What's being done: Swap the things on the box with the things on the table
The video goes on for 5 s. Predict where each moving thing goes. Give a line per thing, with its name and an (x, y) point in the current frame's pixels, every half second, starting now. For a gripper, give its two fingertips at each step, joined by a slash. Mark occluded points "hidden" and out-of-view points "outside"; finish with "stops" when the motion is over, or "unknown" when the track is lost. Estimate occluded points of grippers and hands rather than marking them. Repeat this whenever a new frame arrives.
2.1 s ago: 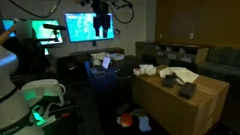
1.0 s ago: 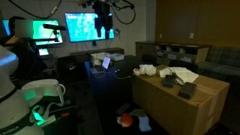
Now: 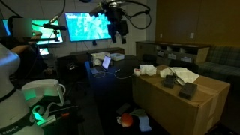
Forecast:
large gray block: (188, 91) (187, 91) (187, 90) (188, 91) (191, 92) (190, 91) (185, 89) (182, 89) (177, 88) (172, 88) (159, 96)
gripper: (124, 43)/(115, 43) (164, 71)/(149, 68) (192, 87)/(173, 83) (202, 87)/(181, 84) (214, 92)/(191, 89) (207, 92)/(186, 88) (192, 92)/(173, 87) (189, 92)/(180, 90) (184, 86)/(178, 85) (181, 87)/(174, 85) (165, 99)/(158, 96)

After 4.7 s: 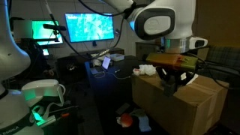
large gray block: (171, 88) (152, 101) (141, 113) (139, 123) hidden hidden hidden hidden hidden hidden hidden
gripper: (177, 90)/(170, 88) (159, 104)/(153, 101) (147, 117)/(143, 113) (145, 129)/(141, 125) (149, 133)/(146, 129) outside outside outside outside outside outside

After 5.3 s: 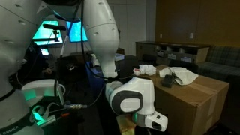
brown teddy bear: hidden hidden hidden hidden hidden hidden hidden (181, 129) (177, 94) (170, 73) (167, 66)
gripper: outside outside outside outside outside outside outside outside (188, 89)/(186, 89) (179, 66)/(177, 66) (173, 62)/(172, 63)

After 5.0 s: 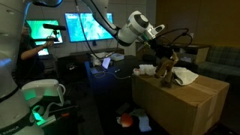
brown teddy bear: (167, 66) (177, 78) (187, 90) (185, 88) (184, 87) (185, 87) stops
gripper: (173, 62)/(172, 63) (186, 75)/(185, 76) (200, 90)/(198, 90) (194, 86)/(191, 86) (190, 87)/(188, 87) (195, 87)/(190, 87) (200, 83)/(186, 83) (197, 71)/(183, 72) (188, 62)/(175, 65) (185, 63)/(173, 66) (186, 67)/(173, 68)

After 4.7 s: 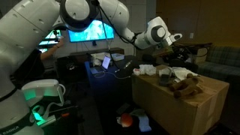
white cloth: (179, 75) (179, 75) (180, 75) (181, 74) (181, 73) (179, 67) (181, 55) (194, 42) (201, 61) (203, 95) (194, 126)
gripper: (186, 65)/(173, 67) (186, 68)/(173, 70) (189, 72)/(175, 74) (187, 74)/(179, 74) (181, 71)/(179, 71) (179, 62)/(178, 62) (183, 49)/(181, 49) (194, 34)/(193, 34) (218, 27)/(215, 29) (220, 74)/(217, 74) (203, 127)/(200, 125)

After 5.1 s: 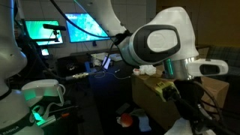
gripper: outside outside outside outside outside outside/(160, 124) (156, 124)/(147, 112) (149, 122)/(141, 111) (143, 125)/(136, 114) (142, 128)/(136, 117) (144, 132)/(137, 120)

